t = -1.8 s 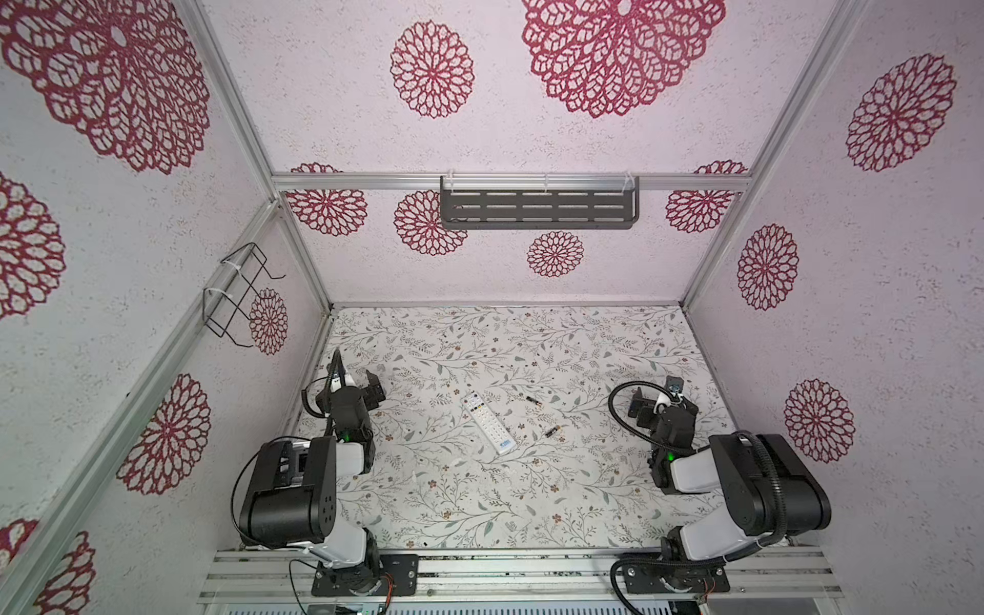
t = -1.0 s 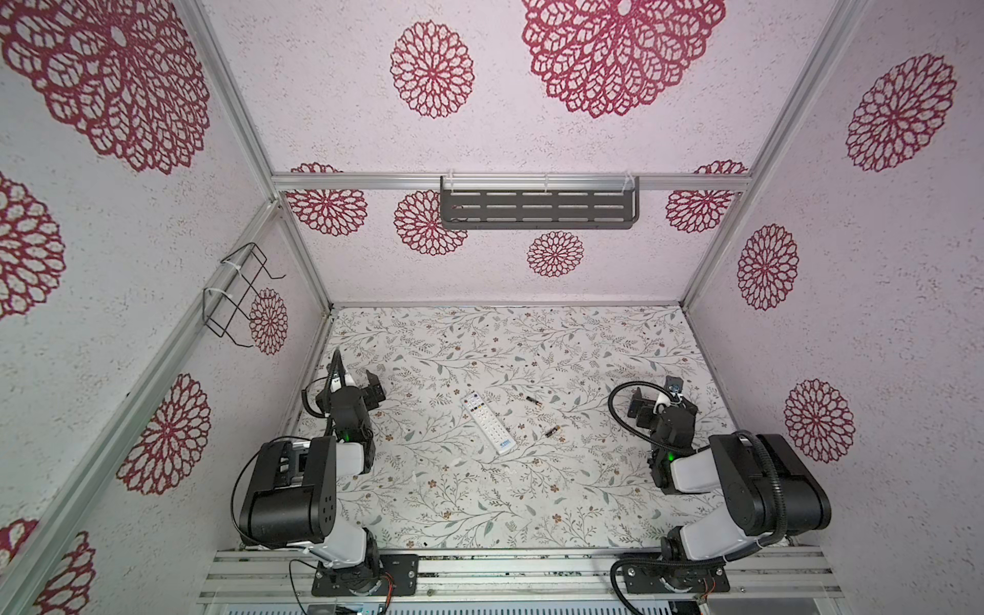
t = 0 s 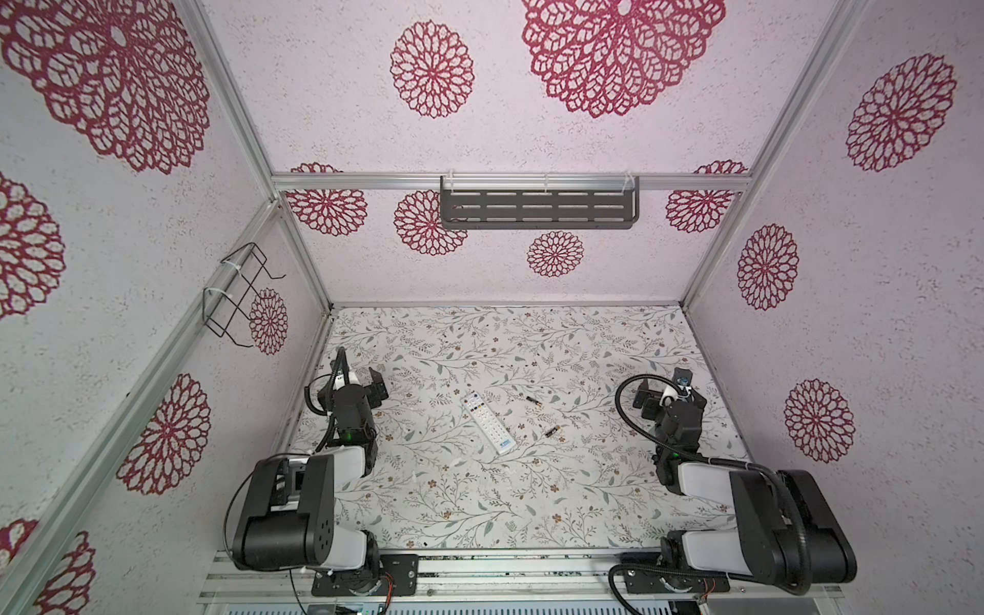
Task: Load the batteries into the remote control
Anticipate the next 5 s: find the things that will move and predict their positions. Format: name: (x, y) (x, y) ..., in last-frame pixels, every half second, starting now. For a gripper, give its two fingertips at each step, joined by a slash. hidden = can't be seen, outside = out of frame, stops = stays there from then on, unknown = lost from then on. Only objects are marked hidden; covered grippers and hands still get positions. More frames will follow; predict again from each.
white remote control: (490, 423) (490, 423) (490, 423) (490, 423) (490, 423) (490, 423) (490, 425) (486, 429) (484, 414) (494, 403) (504, 392)
robot's left gripper: (331, 384)/(370, 371) (350, 361)/(391, 344) (413, 411)/(451, 396) (448, 416)/(484, 404) (459, 410)/(492, 397) (463, 416)/(491, 403) (467, 418)/(489, 407) (469, 418)/(486, 409) (469, 391)/(488, 385) (478, 369)/(494, 368) (498, 365)/(510, 369)
robot's right gripper: (645, 380)/(687, 389) (635, 357)/(676, 366) (576, 395)/(610, 390) (560, 407)/(592, 399) (559, 408)/(591, 398) (560, 406)/(592, 394) (558, 404)/(590, 392) (561, 402)/(594, 389) (551, 414)/(576, 406) (543, 405)/(548, 391) (534, 420)/(527, 398)

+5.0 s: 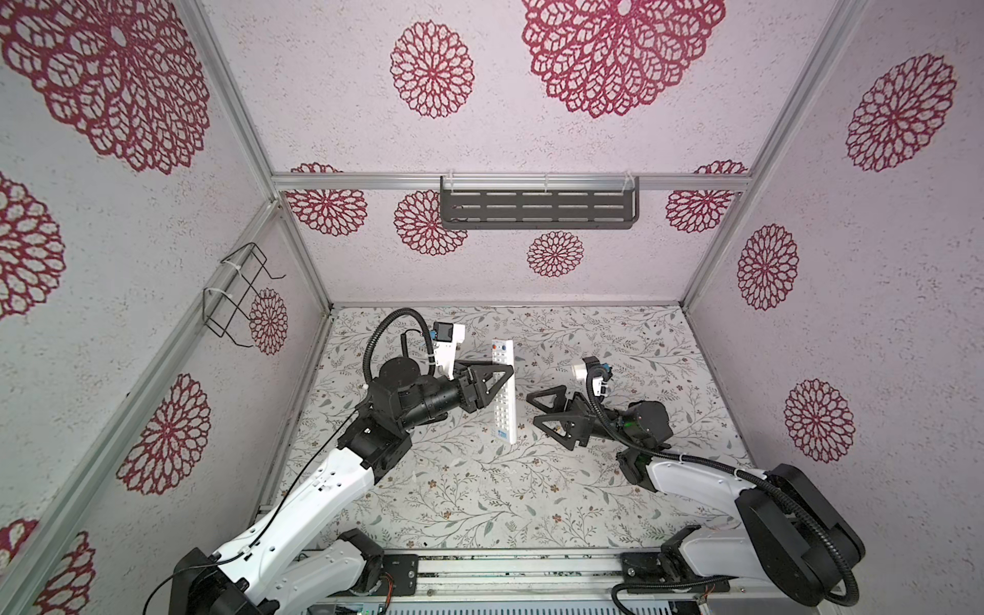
white remote control: (504, 392) (509, 392) (511, 389) (512, 387) (516, 381) (522, 370) stops
robot's left gripper: (498, 365)/(510, 369) (504, 365)/(515, 370) (508, 366)/(519, 370) (509, 364)/(520, 370) (508, 362)/(520, 369) (490, 362)/(522, 371) (499, 354)/(527, 357) (508, 352)/(532, 353) (518, 355)/(541, 355) (525, 357)/(543, 358) (530, 359)/(538, 360)
robot's right gripper: (534, 420)/(527, 398) (520, 428)/(511, 406) (511, 429)/(501, 411) (508, 431)/(500, 418) (507, 430)/(501, 419) (508, 401)/(516, 390) (514, 404)/(529, 396) stops

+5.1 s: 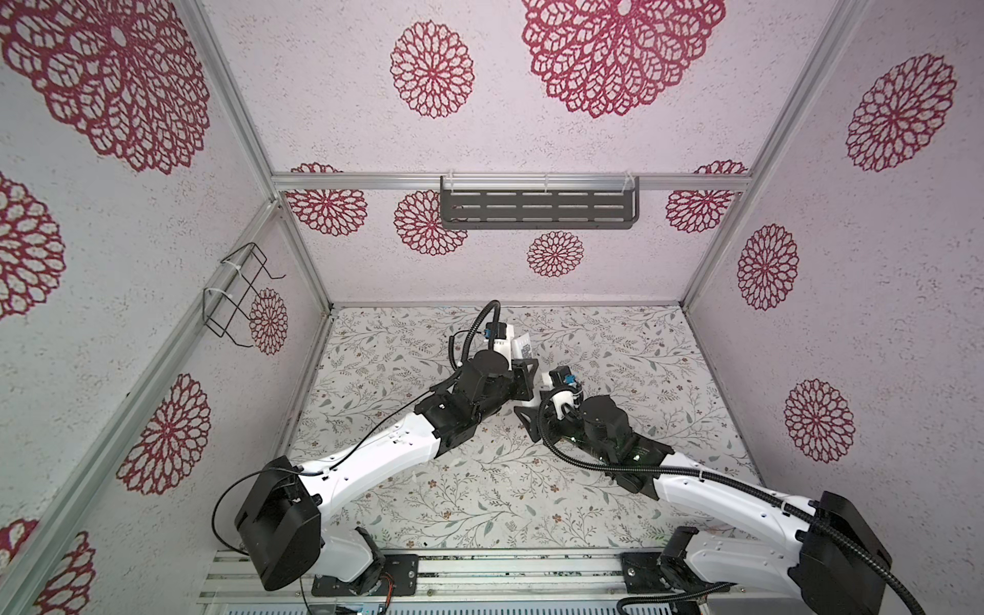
white remote control: (524, 372) (507, 382) (485, 390) (490, 403) (495, 415) (497, 418) (498, 417) (493, 417) (489, 417) stops
robot's left gripper: (528, 362)/(536, 362) (509, 363)/(517, 363) (488, 372)/(495, 372) (500, 395)/(506, 396) (504, 402)/(510, 402) (508, 402)/(513, 402) (508, 403)/(514, 403) (505, 402)/(510, 402) (499, 402)/(505, 402) stops
robot's right gripper: (516, 409)/(538, 395) (527, 422)/(558, 399) (524, 450)/(545, 410) (514, 471)/(523, 421) (500, 468)/(507, 422) (497, 467)/(503, 423) (494, 463)/(500, 421) (490, 462)/(495, 421) (486, 464)/(490, 424) (485, 465)/(488, 427) (486, 463)/(488, 433)

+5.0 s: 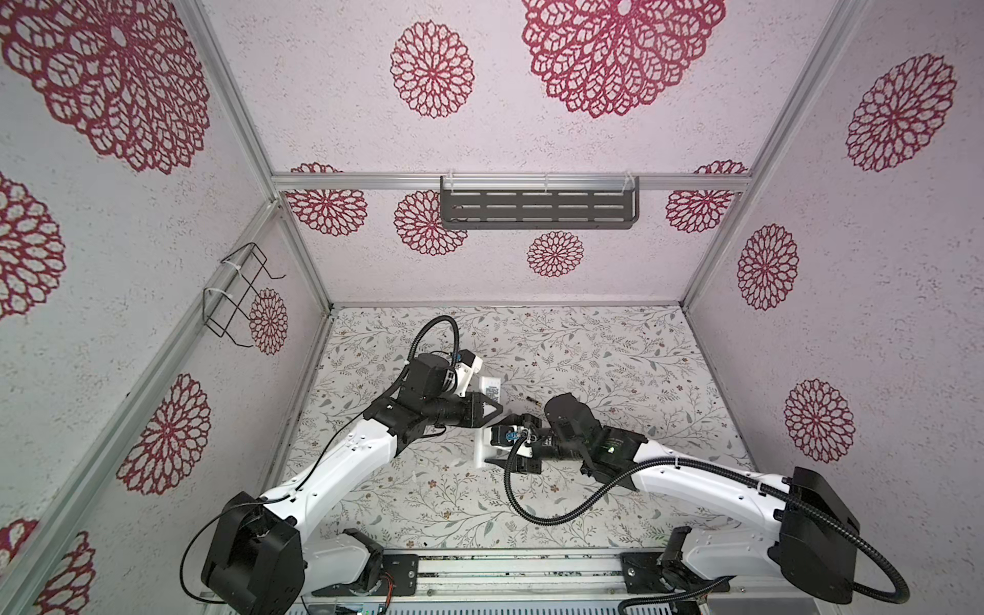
robot's right gripper: (486, 462)/(488, 432) (488, 478)/(487, 452) (494, 488)/(492, 449) (494, 479)/(495, 436) (492, 474)/(495, 430) (491, 479)/(492, 436) (489, 480)/(488, 439) stops

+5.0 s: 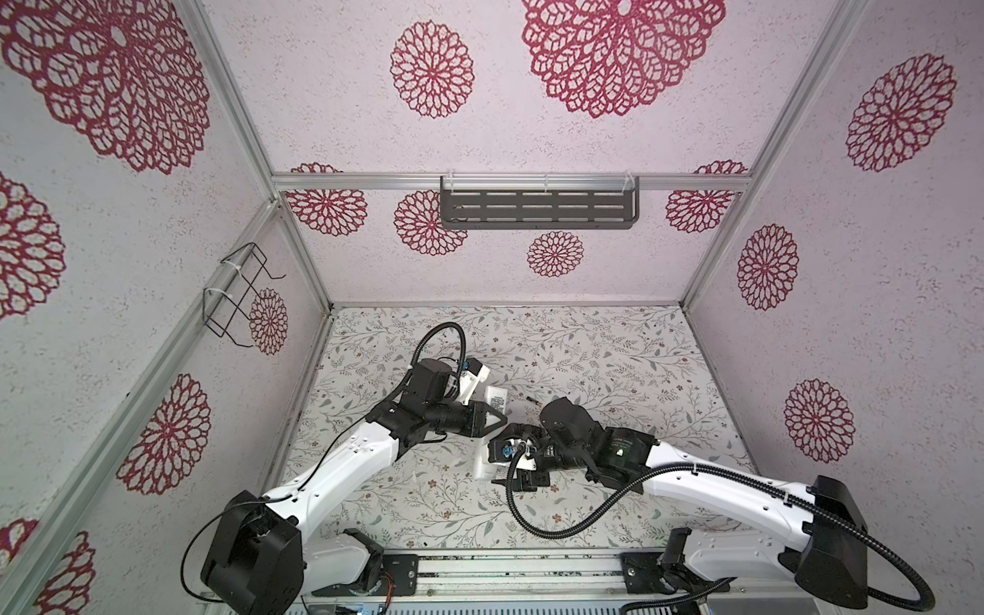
robot's left gripper: (500, 420)/(506, 421) (499, 418)/(505, 419) (480, 399)/(487, 397) (486, 407)/(493, 404) (490, 405)/(497, 403) stops
robot's right gripper: (493, 482)/(492, 444) (495, 479)/(497, 438) (515, 415)/(540, 393) (505, 431)/(528, 417) (501, 439)/(523, 427) (495, 436)/(515, 427) (493, 434)/(509, 427) (494, 435)/(506, 430) stops

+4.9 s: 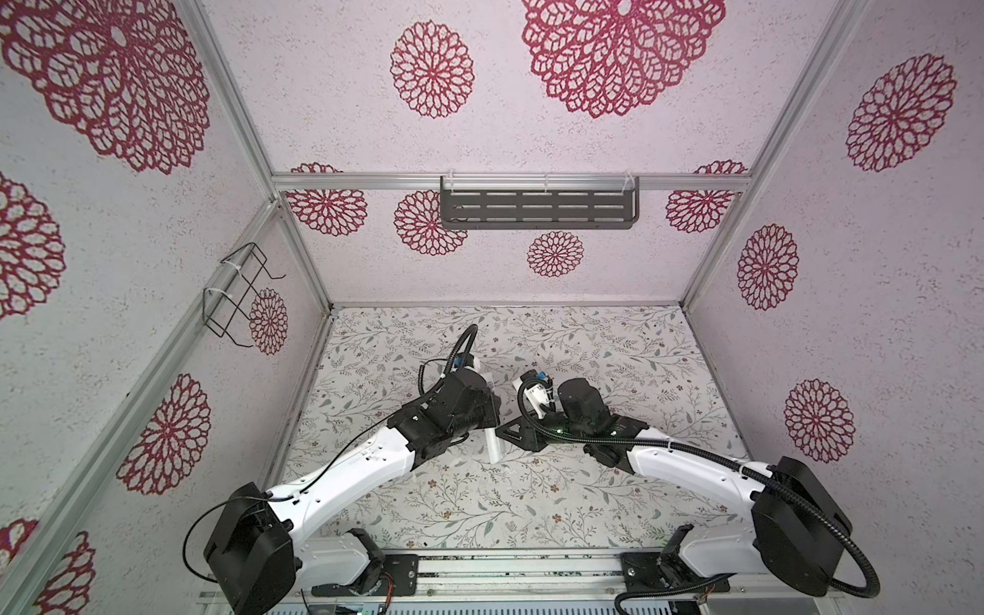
robot's left gripper: (493, 403)/(501, 402) (493, 402)/(501, 401) (496, 401)/(504, 400) (508, 409)/(514, 409) (515, 412)/(521, 412) (515, 413)/(521, 413) (514, 413)/(520, 414) (510, 417)/(516, 417) (508, 420)/(515, 420) (507, 414)/(514, 414) (511, 412)/(518, 413)
robot's right gripper: (496, 433)/(501, 430) (497, 431)/(502, 429) (502, 437)/(515, 427) (513, 468)/(520, 437) (511, 472)/(514, 438) (507, 468)/(510, 434) (503, 469)/(507, 435) (502, 472)/(503, 441) (502, 476)/(503, 445) (506, 488)/(504, 457) (506, 469)/(509, 436)

